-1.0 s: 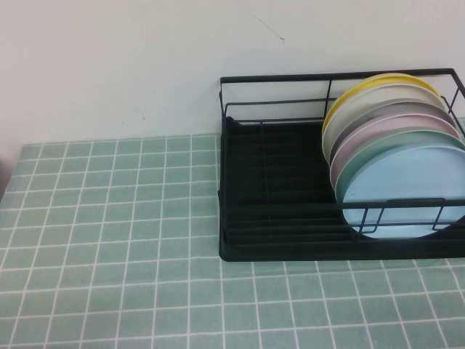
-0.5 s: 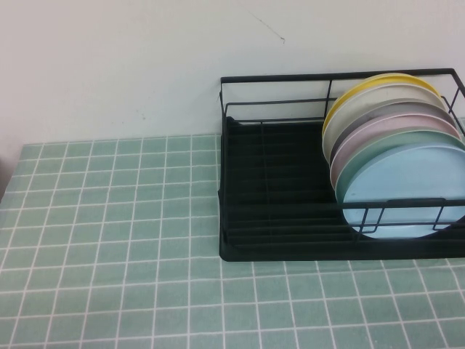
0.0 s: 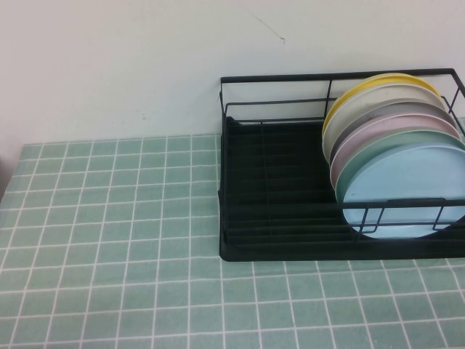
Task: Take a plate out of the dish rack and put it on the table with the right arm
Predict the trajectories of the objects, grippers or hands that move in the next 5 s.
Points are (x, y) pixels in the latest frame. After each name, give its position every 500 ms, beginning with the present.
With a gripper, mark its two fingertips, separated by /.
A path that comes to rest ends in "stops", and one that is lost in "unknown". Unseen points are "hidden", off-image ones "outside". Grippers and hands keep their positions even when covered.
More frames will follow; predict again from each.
light blue plate: (408, 191) (408, 191) (408, 191) (408, 191) (408, 191) (408, 191) (408, 191) (405, 192) (405, 191) (411, 169) (462, 174)
robot's right gripper: outside outside outside outside outside outside (452, 159)/(460, 131) (437, 168)/(443, 142) (436, 164)/(441, 143) (455, 131)/(457, 125) outside

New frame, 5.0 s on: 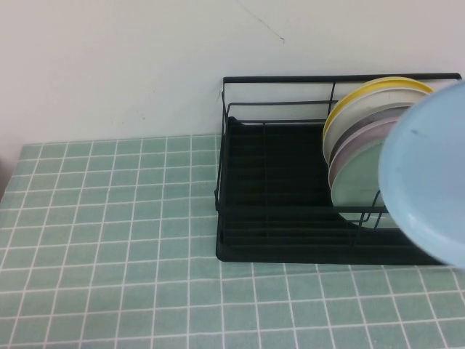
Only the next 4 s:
light blue plate: (462, 174) (417, 294) (398, 303) (389, 308) (381, 314) stops
robot's right gripper: outside outside (458, 310)/(464, 310) (449, 302)/outside outside outside outside outside outside

